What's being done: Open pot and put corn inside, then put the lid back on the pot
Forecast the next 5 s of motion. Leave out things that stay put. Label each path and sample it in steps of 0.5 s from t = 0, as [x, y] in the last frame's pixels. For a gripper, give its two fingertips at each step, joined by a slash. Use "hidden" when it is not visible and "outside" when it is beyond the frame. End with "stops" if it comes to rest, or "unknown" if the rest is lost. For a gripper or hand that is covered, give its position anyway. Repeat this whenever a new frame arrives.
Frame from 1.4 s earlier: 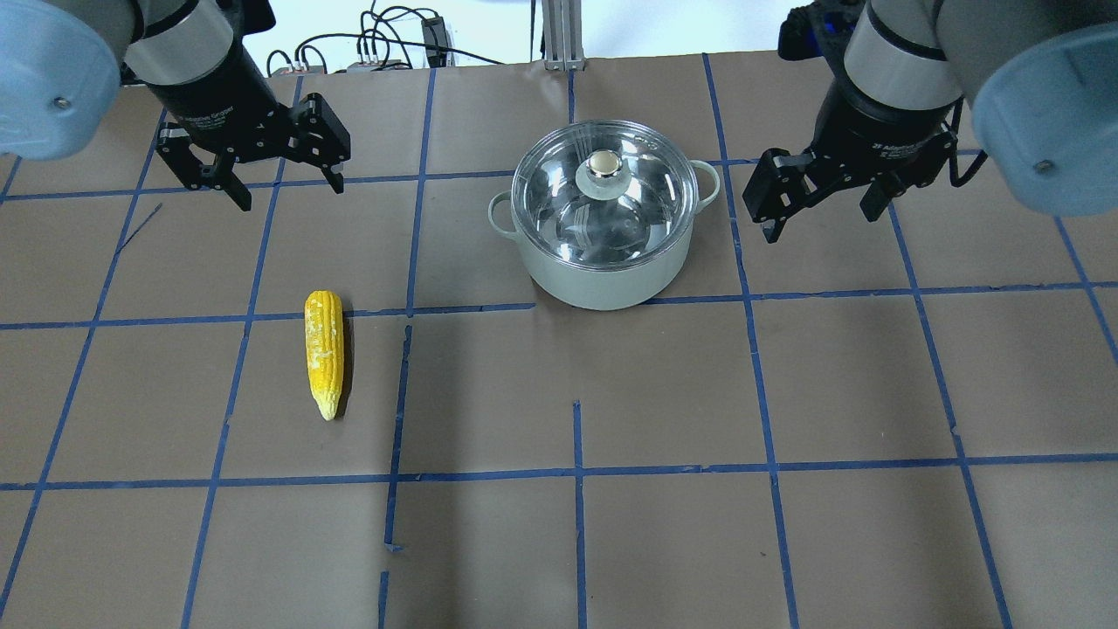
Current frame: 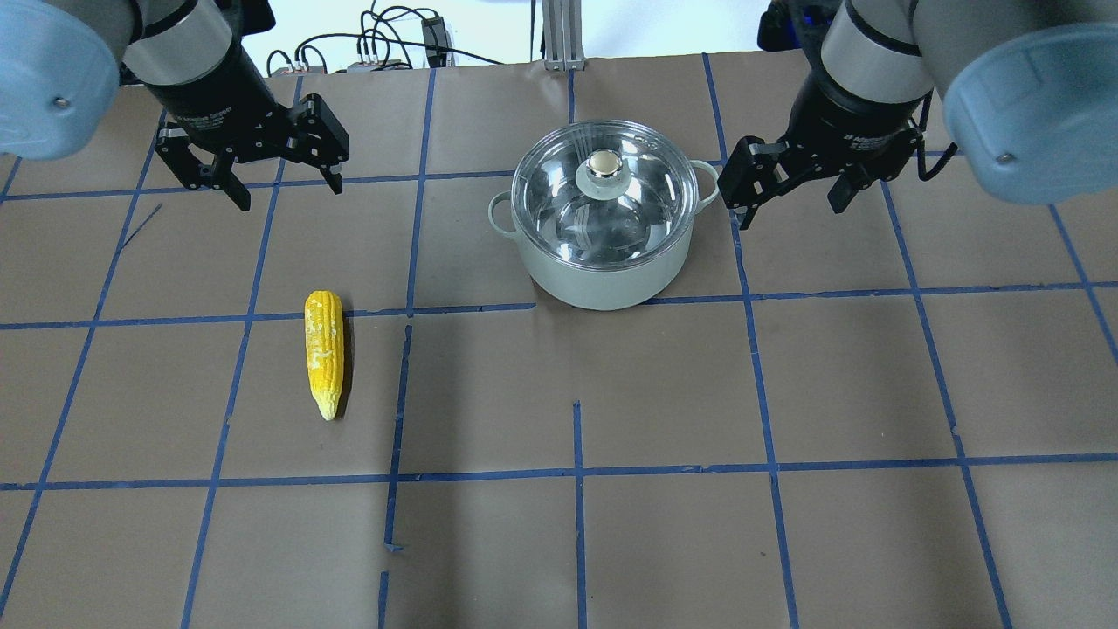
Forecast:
glass pot lid: [604, 192] [604, 192] [604, 192] [604, 192] [604, 192] [604, 192] [604, 192] [604, 192] [609, 185] [631, 154] [696, 116]
robot's left gripper: [251, 204]/[336, 188] [246, 203]/[332, 189] [243, 203]/[328, 191] [240, 202]/[325, 189] [239, 195]/[324, 182] [235, 200]/[319, 191] [220, 231]/[297, 228] [252, 261]/[324, 253] [277, 289]/[343, 279] [287, 318]/[352, 310] [296, 338]/[359, 331]
robot's right gripper: [726, 212]/[811, 199] [657, 166]/[735, 152] [587, 144]/[659, 130] [569, 139]/[636, 126] [570, 145]/[636, 131] [570, 155]/[635, 141] [573, 171]/[631, 158] [582, 177]/[622, 167] [587, 176]/[622, 168] [608, 129]/[646, 121] [672, 86]/[715, 77]

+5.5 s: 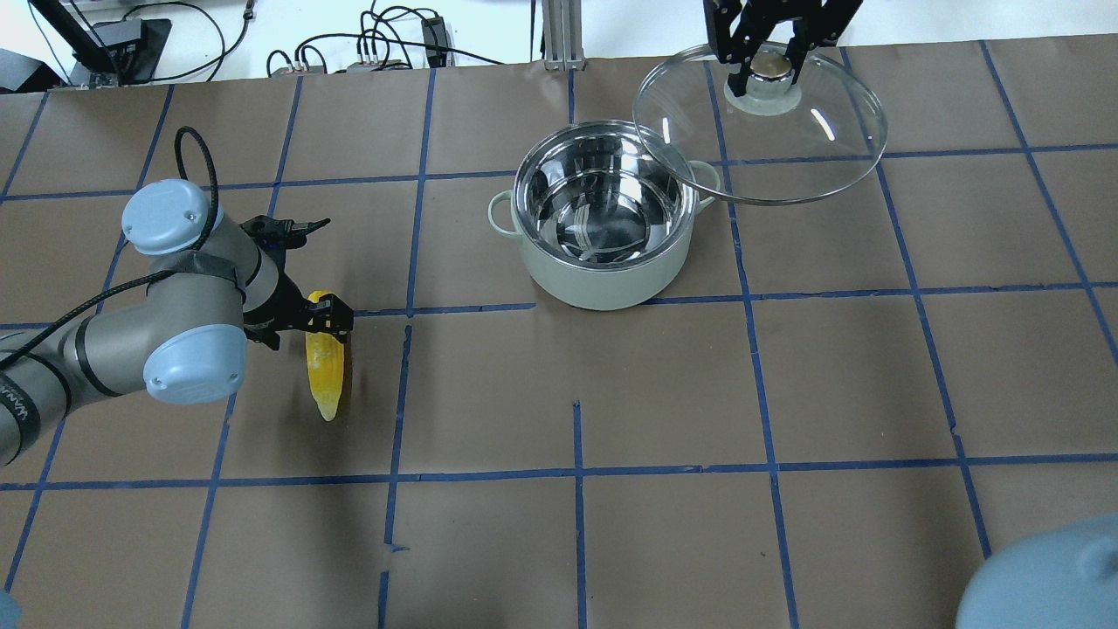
glass pot lid: [762, 122] [772, 174] [784, 230] [797, 275] [803, 288] [809, 287] [810, 277] [810, 266] [811, 258] [808, 252] [798, 251]
yellow corn cob: [323, 353] [323, 353] [323, 353] [319, 346] [314, 312] [354, 248] [448, 218] [542, 188] [587, 173] [611, 198] [618, 206]
robot's left gripper: [280, 343]/[342, 336] [281, 343]/[343, 336] [295, 341]/[347, 336] [308, 335]/[334, 332] [299, 292]/[315, 291] [356, 191]/[374, 187] [505, 145]/[523, 138] [561, 151]/[578, 144] [568, 158]/[584, 150] [545, 163]/[602, 137] [508, 139]/[573, 118]
robot's right gripper: [736, 93]/[782, 84] [745, 145]/[791, 136] [766, 209]/[812, 201] [774, 255]/[821, 247] [778, 266]/[825, 258] [785, 267]/[833, 259] [787, 266]/[834, 258] [787, 253]/[834, 245] [786, 233]/[834, 225] stops

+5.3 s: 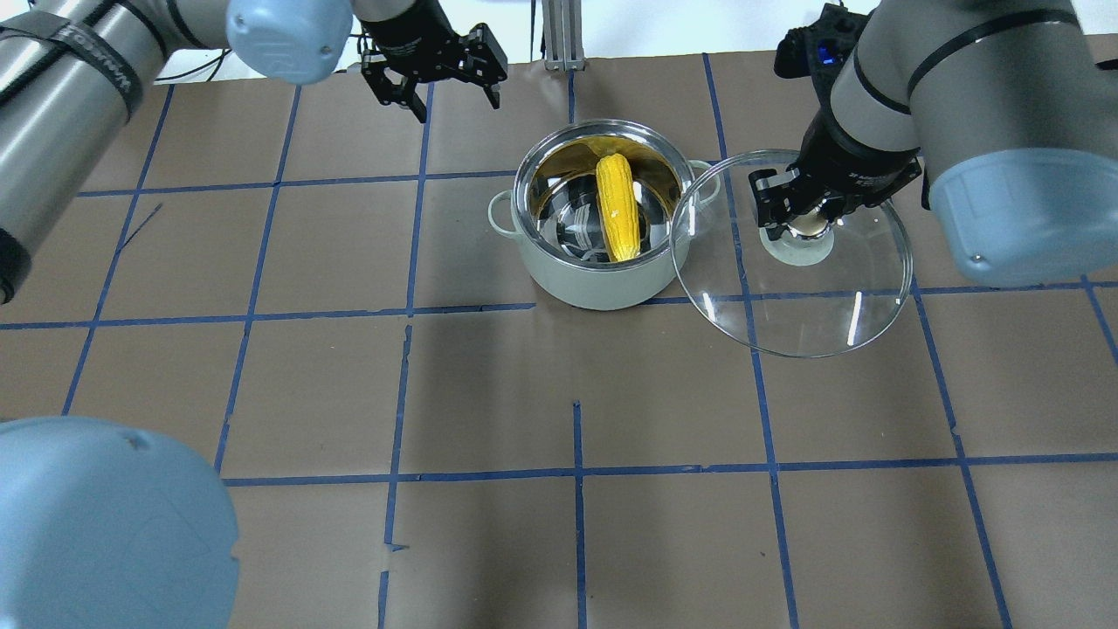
glass pot lid: [791, 252] [779, 254] [755, 243] [715, 224] [677, 207] [646, 188] [626, 186] [612, 191] [608, 194] stops
robot's left gripper: [429, 117]/[495, 104] [315, 124]/[389, 116] [288, 186]/[367, 180] [282, 220]/[361, 213] stops
robot's right gripper: [771, 232]/[817, 224] [759, 236]/[803, 229] [738, 234]/[781, 229] [693, 205]/[734, 199] [649, 196]/[689, 190] [624, 171]/[662, 165] [605, 166]/[642, 161] [590, 176]/[627, 170] [588, 179]/[625, 174] [583, 176]/[620, 172] [581, 173]/[617, 168]

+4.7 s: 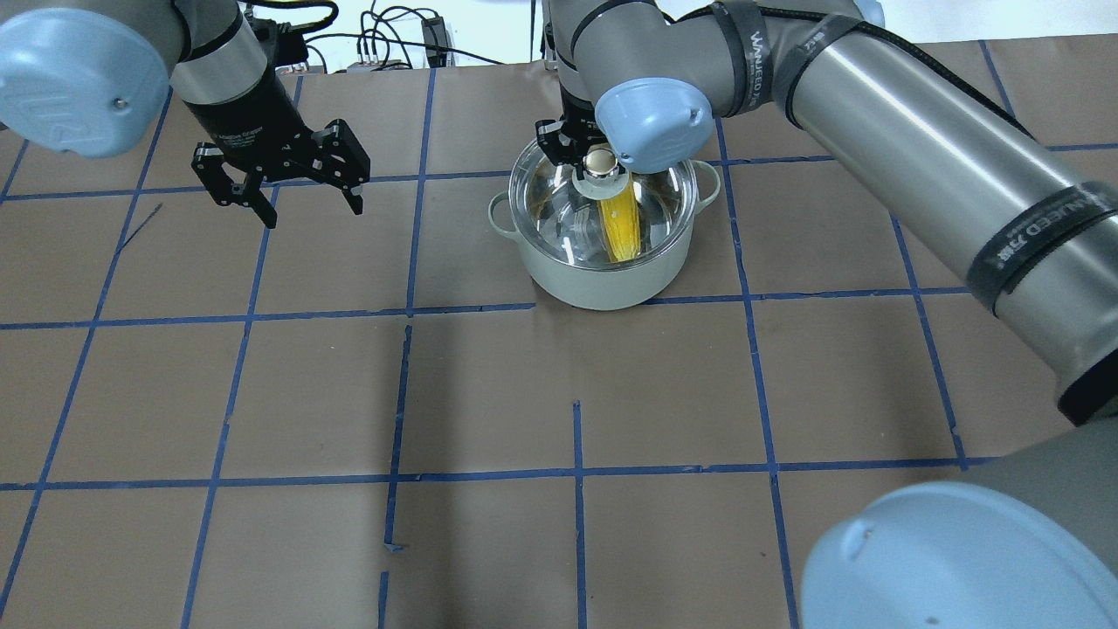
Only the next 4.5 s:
robot's right gripper: [581, 174]/[618, 169] [581, 174]/[617, 169] [584, 176]/[620, 171] [577, 170]/[626, 163] [566, 139]/[635, 130] [615, 119]/[688, 109] [698, 116]/[778, 104] [766, 172]/[851, 165] [782, 192]/[871, 185] [794, 184]/[887, 175]

